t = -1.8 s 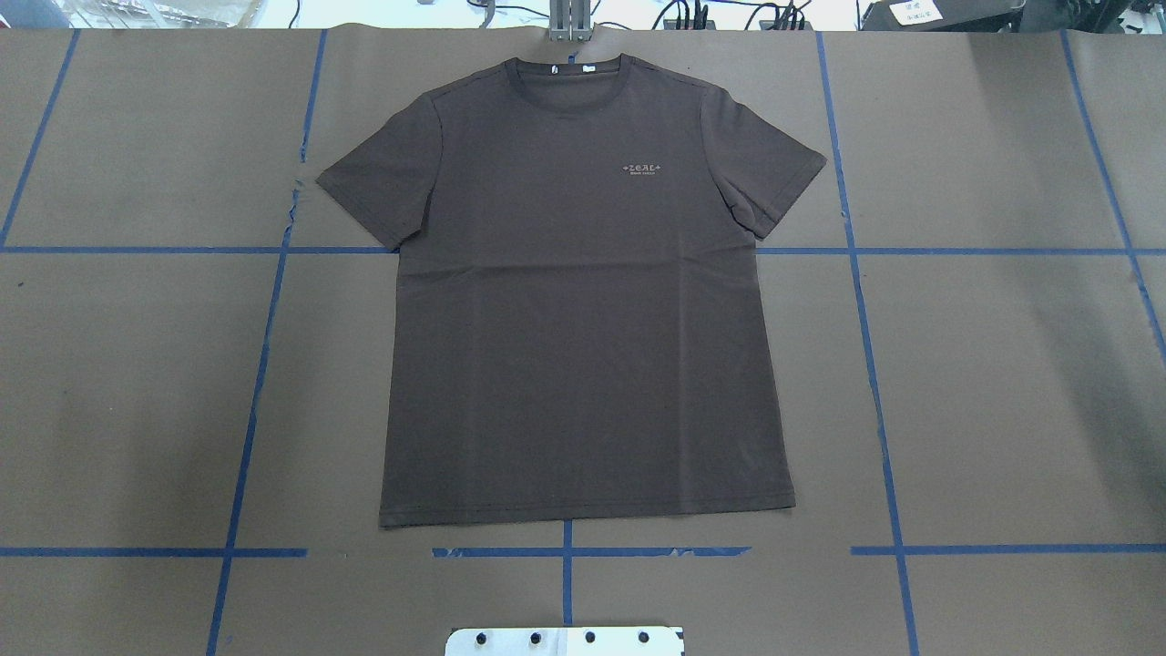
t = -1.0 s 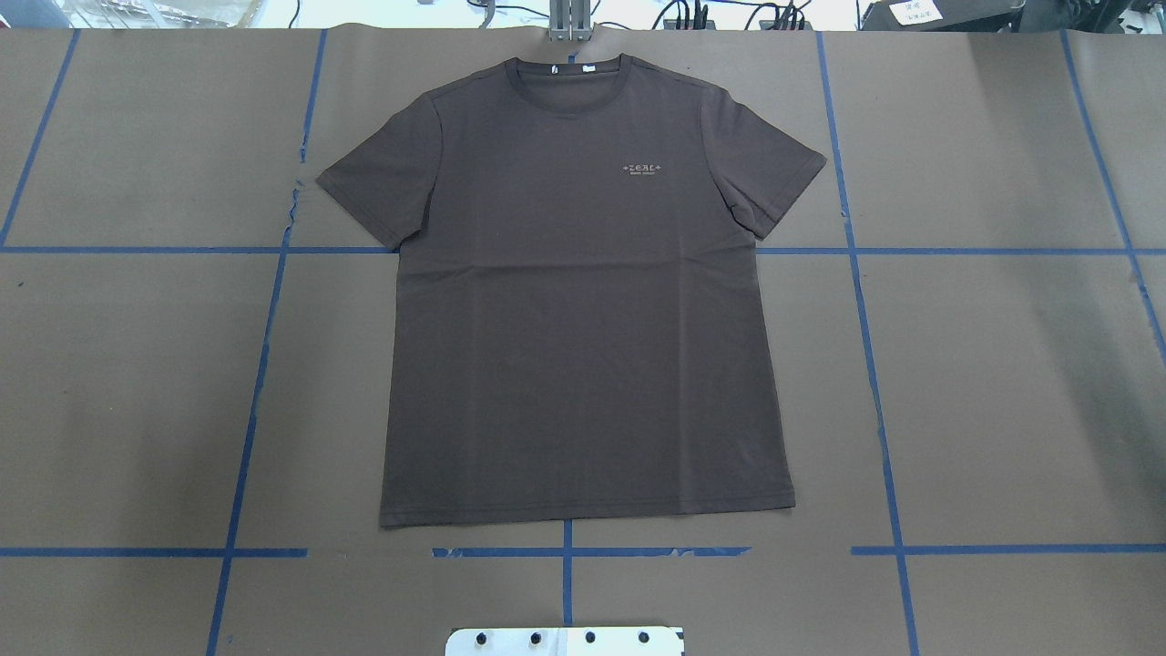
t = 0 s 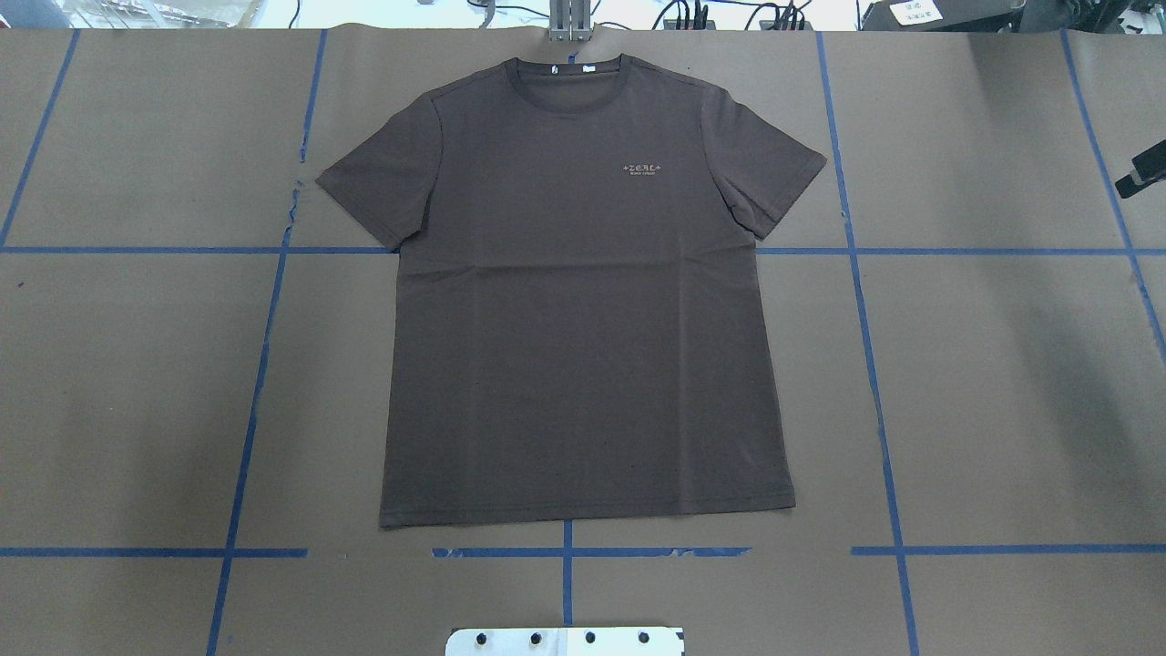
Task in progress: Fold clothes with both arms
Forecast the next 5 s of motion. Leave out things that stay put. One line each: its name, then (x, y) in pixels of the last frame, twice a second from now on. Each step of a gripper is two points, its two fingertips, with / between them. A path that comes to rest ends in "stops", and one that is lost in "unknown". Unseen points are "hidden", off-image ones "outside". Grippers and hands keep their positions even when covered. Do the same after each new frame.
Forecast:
robot's right gripper: (1122, 191)/outside (999, 156)/(1053, 143) (898, 145)/(952, 132) (817, 139)/(875, 148) (790, 141)/(844, 152) (800, 152)/(844, 161) (804, 153)/(839, 160) (816, 155)/(818, 155) (798, 143)/(799, 143) (714, 141)/(715, 141) (700, 146)/(700, 146)

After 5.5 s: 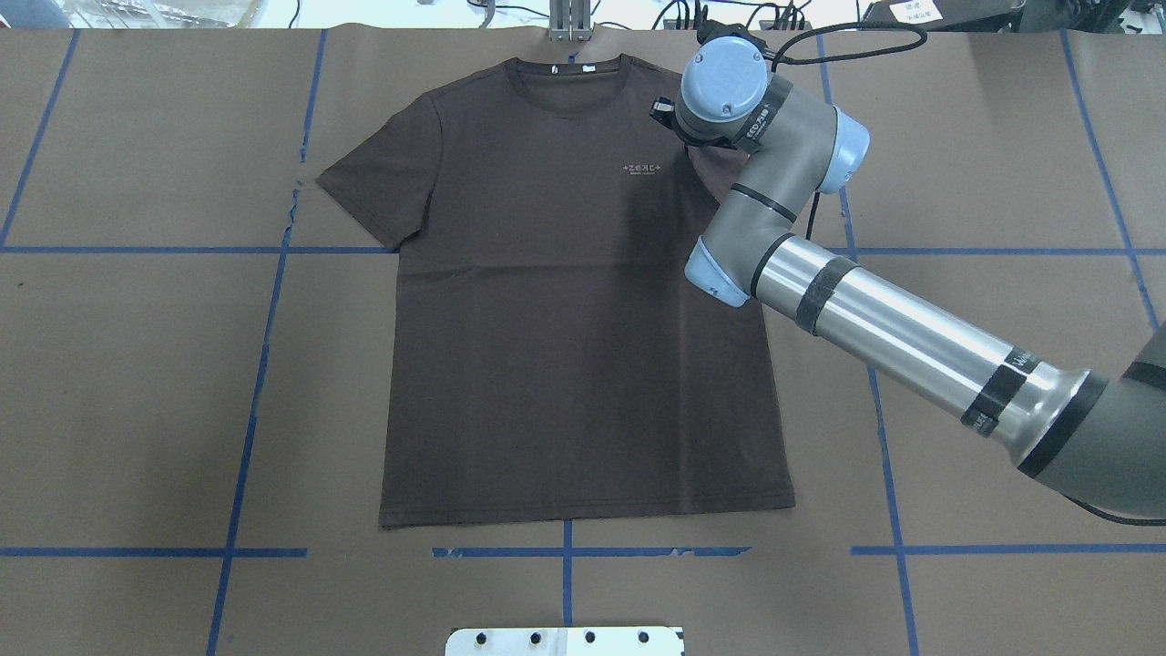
robot's left gripper: outside outside outside (63, 178)/(123, 175) (223, 183)/(282, 177) (290, 187)/(337, 182) (306, 186)/(343, 182) (313, 181)/(343, 178) (314, 181)/(339, 178) (341, 170)/(342, 170) (411, 147)/(412, 147)
robot's right gripper: (690, 135)/(691, 135) (674, 121)/(695, 130) (715, 130)/(773, 157) (769, 173)/(832, 201) (794, 188)/(859, 216) (810, 200)/(875, 229) (808, 204)/(873, 232) stops

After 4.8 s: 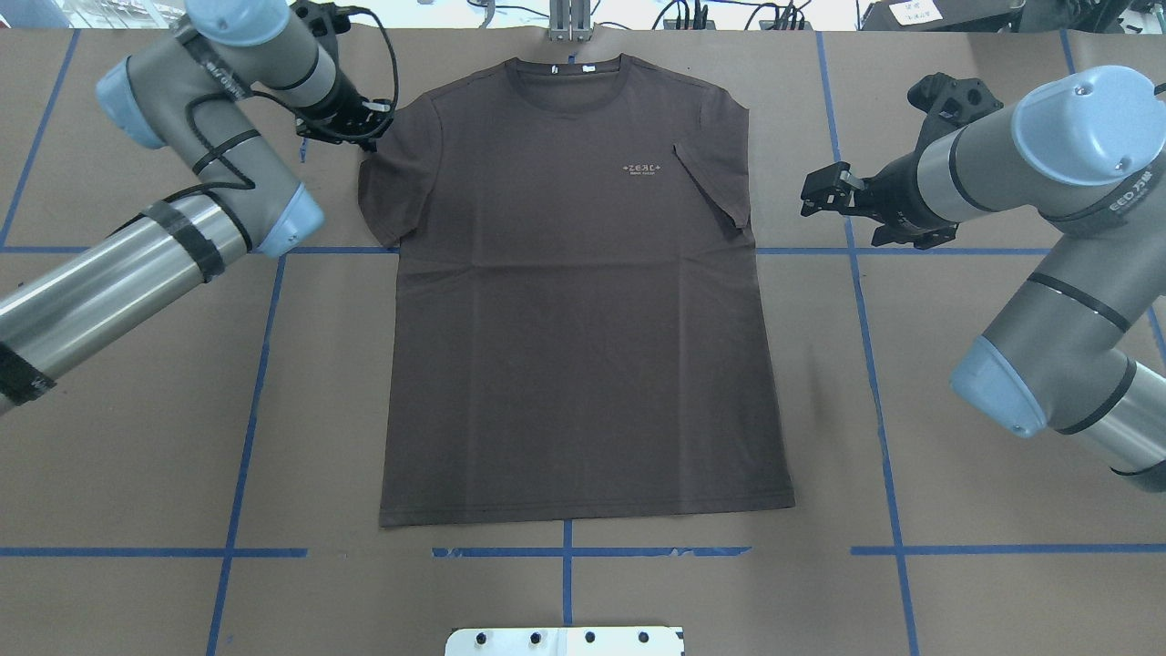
robot's left gripper: (373, 150)/(374, 150) (443, 156)/(444, 155) (459, 159)/(460, 158) (462, 155)/(463, 154) (467, 158)/(483, 154) (469, 226)/(515, 210) (453, 298)/(510, 277) (434, 327)/(496, 298) stops
robot's right gripper: (807, 210)/(872, 237) (807, 214)/(872, 240) (805, 218)/(870, 243) (804, 219)/(869, 245) (796, 227)/(860, 253) (745, 322)/(811, 349) (734, 450)/(796, 479) (765, 466)/(818, 496) (770, 473)/(815, 499) (778, 485)/(801, 498) (777, 490)/(800, 503)

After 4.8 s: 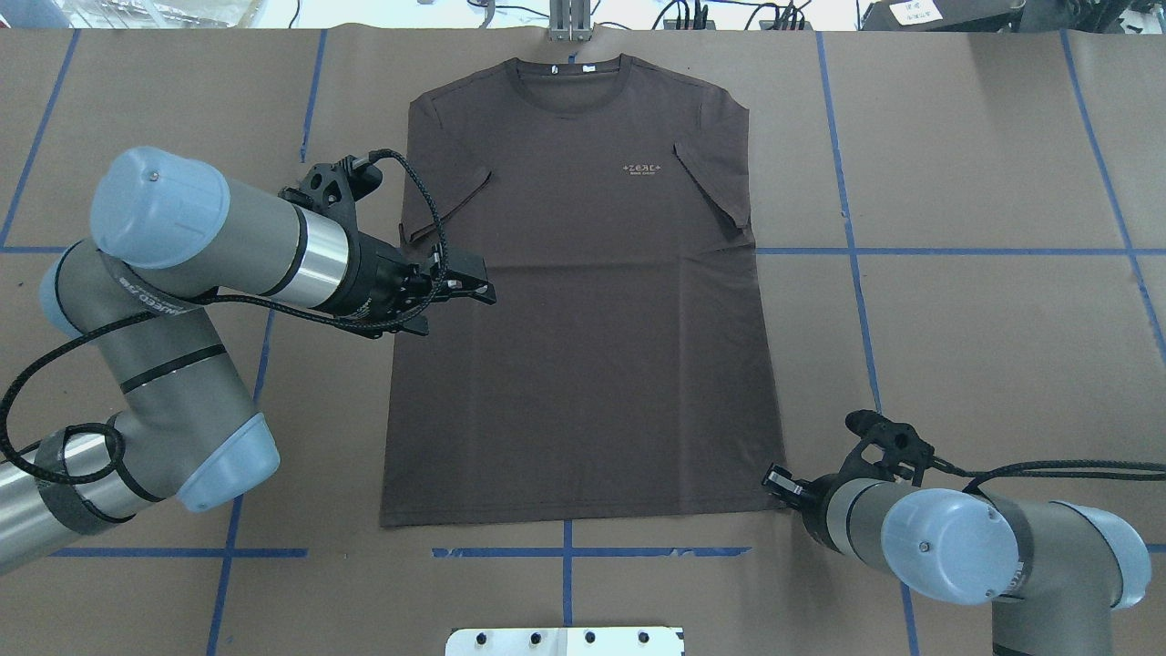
dark brown T-shirt: (581, 297) (581, 297) (580, 302) (581, 305) (583, 308) (583, 308) (583, 308) (584, 310) (586, 320) (602, 368) (604, 364)
robot's left gripper: (431, 325)/(492, 296) (430, 322)/(491, 294) (409, 359)/(475, 332) (378, 463)/(444, 439) (369, 517)/(430, 495) (365, 522)/(420, 503) (372, 523)/(416, 507) (394, 517)/(397, 516) (404, 529)/(405, 529) (397, 586)/(398, 585) (408, 539)/(410, 538)
robot's right gripper: (778, 489)/(800, 502) (787, 496)/(790, 497) (782, 502)/(784, 503) (784, 511)/(785, 512) (789, 512)/(790, 513) (790, 513)/(791, 514) (788, 513)/(789, 514) (786, 513)/(788, 513) (791, 518)/(793, 518) (832, 577)/(834, 578) (823, 501)/(825, 502)

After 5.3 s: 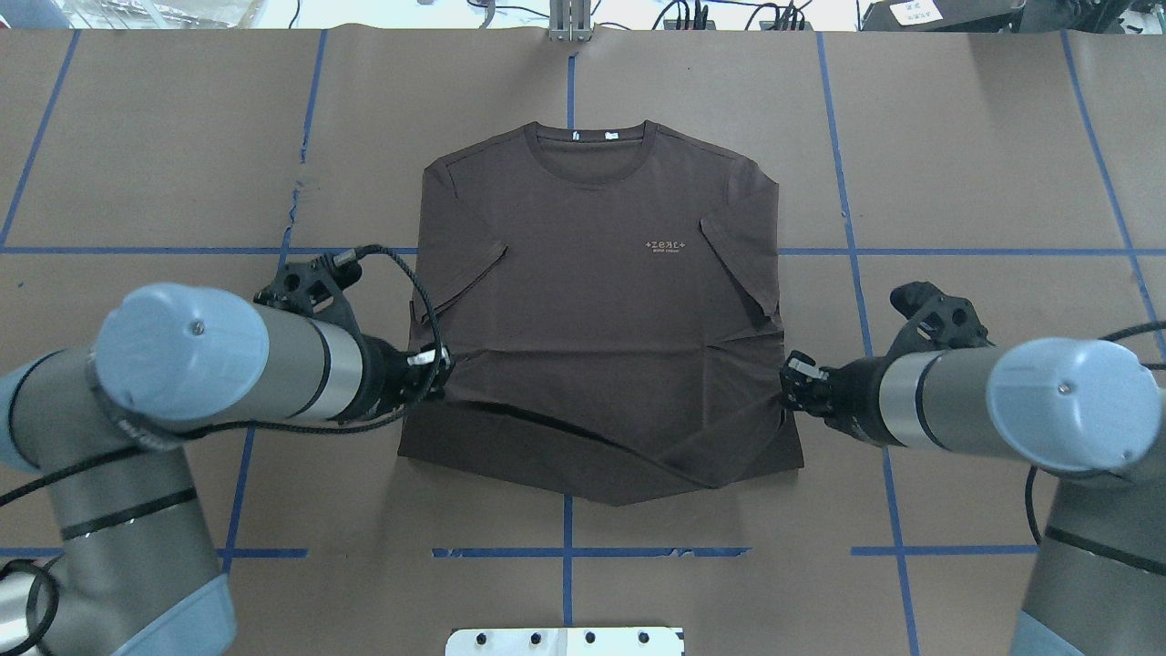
dark brown T-shirt: (599, 317) (599, 279) (598, 252) (598, 245) (598, 246) (598, 246) (598, 246) (598, 246) (598, 246) (606, 259) (621, 283)
robot's left gripper: (435, 396)/(436, 395) (438, 243)/(439, 242) (429, 171)/(430, 171) (427, 157)/(428, 156) (421, 165)/(430, 161) (397, 178)/(419, 171) (399, 190)/(423, 182) stops
robot's right gripper: (789, 404)/(790, 405) (772, 257)/(773, 257) (788, 175)/(789, 176) (781, 150)/(782, 150) (758, 151)/(773, 159) (758, 174)/(781, 186) (772, 271)/(802, 290) (778, 316)/(813, 337) (767, 329)/(799, 348) (779, 339)/(780, 340) (789, 401)/(790, 401)

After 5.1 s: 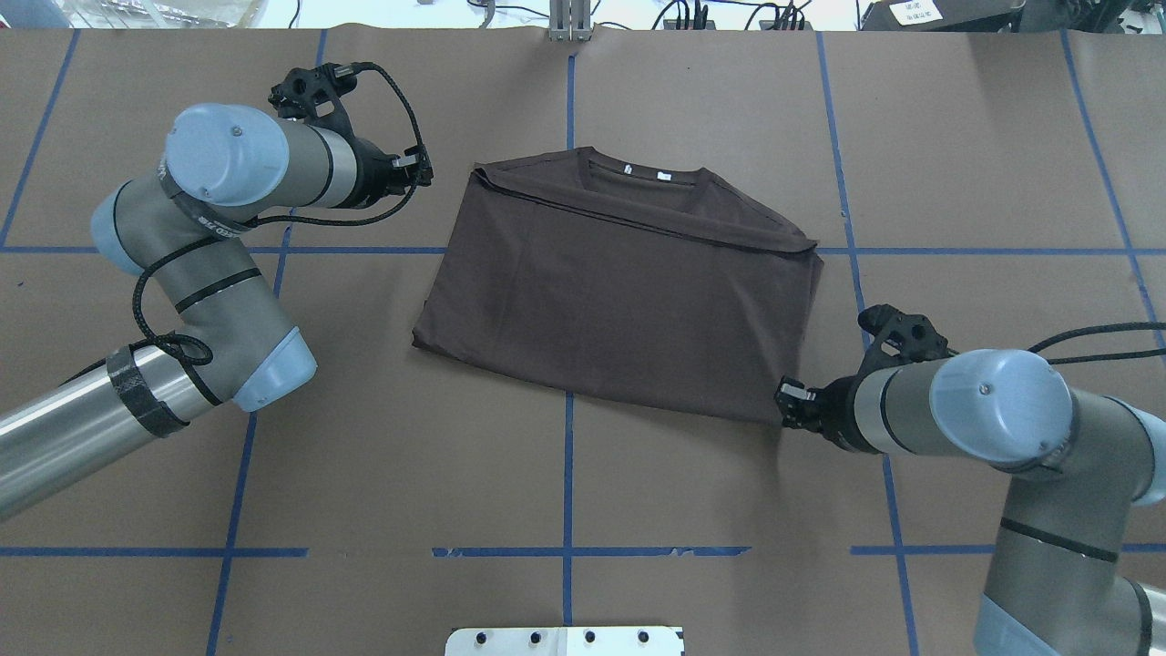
dark brown T-shirt: (623, 286) (668, 415) (670, 436) (670, 436) (670, 436) (670, 436) (670, 436) (648, 414) (597, 365) (545, 317) (530, 304)
robot's left gripper: (405, 187)/(428, 178) (428, 211)/(452, 201) (444, 287)/(470, 272) (428, 360)/(455, 346) (433, 384)/(460, 372) (433, 387)/(455, 377) (447, 383)/(448, 383) (431, 366)/(431, 365) (387, 260)/(387, 260) (421, 122)/(421, 122) (401, 128)/(422, 120)
robot's right gripper: (788, 420)/(789, 421) (770, 613)/(771, 614) (743, 626)/(792, 648) (745, 525)/(816, 566) (749, 510)/(820, 552) (751, 509)/(821, 551) (753, 509)/(823, 551) (752, 505)/(822, 547) (756, 486)/(825, 530) (761, 462)/(828, 507) (722, 432)/(787, 476)

